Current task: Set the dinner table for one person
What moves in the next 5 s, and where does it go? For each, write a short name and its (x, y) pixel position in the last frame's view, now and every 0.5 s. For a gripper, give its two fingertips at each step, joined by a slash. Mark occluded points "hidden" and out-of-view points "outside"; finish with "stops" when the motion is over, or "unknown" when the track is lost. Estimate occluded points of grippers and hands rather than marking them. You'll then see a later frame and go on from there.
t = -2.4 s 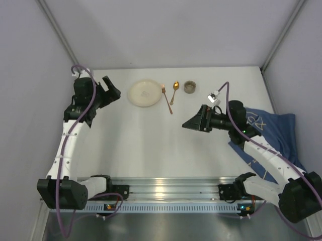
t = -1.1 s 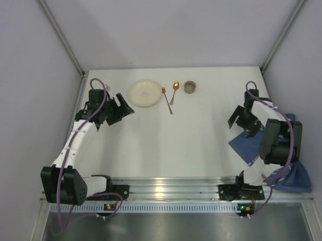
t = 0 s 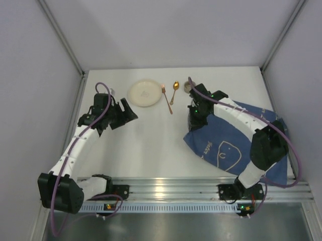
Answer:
blue fish placemat: (238, 142) (233, 140) (229, 139) (229, 139) (229, 140) (225, 143) (205, 148) (192, 147) (180, 146) stops
copper fork: (167, 99) (167, 99) (167, 99) (167, 99) (167, 99) (165, 99) (159, 99) stops
robot's left gripper: (125, 123)/(137, 117) (133, 122)/(146, 117) (177, 123)/(189, 123) (178, 124)/(190, 126) (175, 129)/(185, 132) (183, 140)/(183, 140) (150, 154)/(150, 154) (131, 146)/(131, 146) (122, 140)/(132, 137) (127, 115)/(136, 110) (130, 103)/(138, 99)
robot's right gripper: (191, 130)/(191, 130) (178, 135)/(196, 134) (196, 124)/(215, 125) (205, 126)/(224, 129) (204, 127)/(223, 129) (205, 130)/(224, 133) (207, 129)/(226, 132) (204, 127)/(222, 129) (203, 129)/(221, 131) (202, 131)/(219, 132) (206, 132)/(224, 134)

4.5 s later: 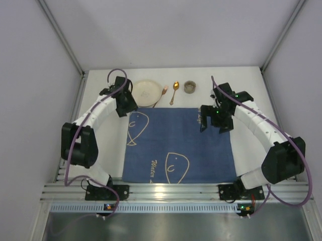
blue fish placemat: (180, 146) (180, 146) (180, 146) (180, 146) (180, 146) (180, 146) (180, 146) (180, 146) (174, 145) (168, 143) (166, 143)
cream plate: (145, 93) (145, 93) (146, 93) (148, 89) (155, 92) (179, 142) (181, 144) (181, 144) (176, 142) (170, 141) (168, 141)
robot's left gripper: (127, 115)/(136, 110) (130, 103)/(138, 99) (133, 102)/(135, 101) (130, 97)/(130, 97) (136, 92)/(136, 92) (161, 138)/(161, 138) (156, 138)/(169, 138) (140, 121)/(151, 119) (133, 127)/(143, 126) (119, 126)/(129, 123) (123, 101)/(138, 98)
robot's right gripper: (202, 131)/(219, 132) (206, 132)/(224, 134) (209, 131)/(227, 134) (209, 128)/(227, 131) (209, 128)/(227, 131) (209, 129)/(227, 132) (209, 133)/(226, 136) stops

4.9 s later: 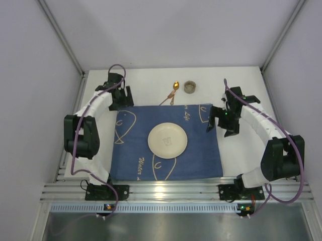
copper fork: (166, 100) (166, 100) (165, 100) (161, 99) (156, 88) (156, 64) (173, 86) (180, 93) (194, 109) (199, 122) (196, 126)
robot's left gripper: (119, 110)/(132, 106) (159, 91)/(173, 93) (155, 99)/(167, 101) (160, 100)/(161, 100) (155, 91)/(155, 91) (155, 60)/(155, 60) (173, 81)/(173, 81) (179, 86)/(179, 86) (144, 105)/(162, 101) (136, 115)/(154, 111) (141, 117)/(158, 114)
robot's right gripper: (208, 131)/(225, 136) (207, 129)/(224, 133) (207, 131)/(224, 136) (206, 127)/(222, 132) (204, 120)/(220, 124) (183, 104)/(198, 107) (172, 96)/(182, 98) (177, 106)/(177, 106) (191, 122)/(191, 122) (197, 133)/(197, 133) (194, 136)/(196, 137)

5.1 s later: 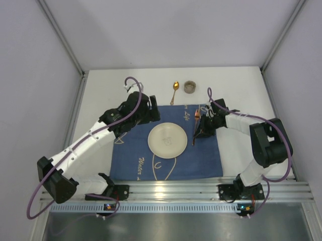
copper fork: (195, 127) (195, 127) (195, 127) (195, 127) (195, 127) (194, 127) (193, 128) (189, 129) (149, 136) (141, 146) (141, 145)
robot's left gripper: (141, 117)/(159, 114) (142, 116)/(160, 113) (142, 115)/(159, 113) (138, 117)/(155, 113) (136, 117)/(154, 114) (135, 117)/(152, 114) (133, 118)/(151, 115) (129, 120)/(147, 117) (116, 109)/(136, 106) (103, 114)/(124, 109) (103, 116)/(124, 111)
robot's right gripper: (195, 136)/(196, 137) (197, 132)/(198, 133) (197, 124)/(199, 125) (195, 127)/(197, 127) (195, 127)/(197, 127) (193, 124)/(196, 124) (193, 124)/(193, 124) (199, 123)/(199, 123) (146, 126)/(146, 126) (139, 140)/(140, 140) (137, 140)/(146, 142)

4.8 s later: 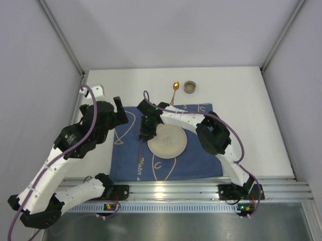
gold spoon: (175, 92) (175, 92) (175, 92) (176, 93) (179, 93) (181, 93) (182, 93) (183, 93) (183, 93) (184, 85) (195, 102)
robot's left gripper: (102, 116)/(123, 111) (109, 114)/(130, 110) (114, 113)/(134, 109) (121, 114)/(141, 112) (117, 117)/(137, 113) (115, 120)/(135, 116) (116, 119)/(136, 116) (112, 117)/(132, 113) (112, 117)/(131, 112) (116, 111)/(134, 107) (120, 106)/(139, 102)
robot's right gripper: (140, 140)/(143, 141) (138, 125)/(147, 127) (174, 83)/(181, 85) (173, 94)/(178, 95) (173, 95)/(176, 96) (183, 96)/(185, 96) (182, 98)/(187, 98) (182, 97)/(184, 97) (184, 98)/(184, 98) (184, 91)/(184, 91) (198, 96)/(198, 96)

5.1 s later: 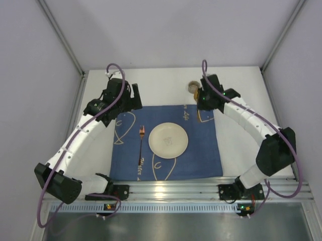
gold spoon: (197, 105) (195, 126) (196, 138) (196, 144) stops
small speckled cup: (194, 87) (194, 87) (194, 87) (194, 87) (194, 87) (194, 87) (194, 88) (198, 85) (206, 81) (201, 109) (198, 115)
robot's left gripper: (121, 106)/(139, 102) (122, 106)/(141, 103) (118, 111)/(137, 107) (119, 112)/(137, 108) (118, 110)/(137, 107) (119, 109)/(137, 105) (115, 109)/(134, 106) (115, 107)/(134, 104) (119, 105)/(138, 102) (118, 110)/(136, 106) (115, 114)/(134, 109)
robot's right gripper: (198, 107)/(198, 107) (195, 127)/(195, 127) (197, 140)/(197, 140) (194, 144)/(199, 145) (187, 122)/(197, 124) (197, 81)/(204, 86) (197, 90)/(200, 92) (200, 90)/(201, 90) (215, 80)/(215, 81) (207, 112)/(207, 112) (204, 118)/(204, 118)

